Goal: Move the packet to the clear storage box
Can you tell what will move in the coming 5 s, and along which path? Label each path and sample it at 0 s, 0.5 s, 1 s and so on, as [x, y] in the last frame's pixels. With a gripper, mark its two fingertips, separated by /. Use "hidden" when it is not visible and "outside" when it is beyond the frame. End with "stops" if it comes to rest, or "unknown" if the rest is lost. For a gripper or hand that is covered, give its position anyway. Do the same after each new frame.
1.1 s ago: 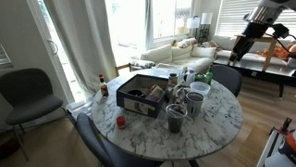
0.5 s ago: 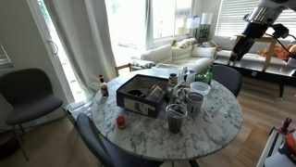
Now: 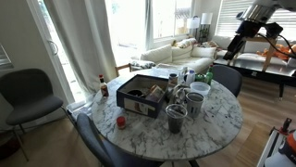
small brown packet: [155, 94] [155, 94] [155, 94] [155, 94] [155, 94] [155, 94] [155, 94] [155, 94] [155, 94] [155, 90] [152, 79]
gripper: [228, 60]/[224, 61] [192, 63]/[192, 65] [174, 64]/[175, 68] [167, 70]/[171, 74] [164, 71]/[168, 76] [161, 75]/[164, 81] [159, 84]/[162, 90] [158, 84]/[161, 90] [158, 87]/[160, 91] [156, 88]/[157, 88] [156, 83]/[156, 83]

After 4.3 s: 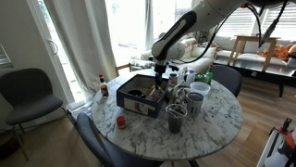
small brown packet: [155, 94] [153, 83] [150, 71] [149, 64] [150, 62] [160, 58] [165, 62] [167, 69] [168, 74] [168, 77] [168, 77]
gripper: [157, 88]/[157, 89] [157, 87]/[157, 87] [152, 69]/[152, 69] [152, 56]/[152, 57] [153, 56]/[153, 56] [163, 53]/[163, 53] [166, 57]/[166, 57] [168, 64]/[168, 64] [169, 68]/[169, 68] [169, 67]/[167, 69] [168, 61]/[165, 66]

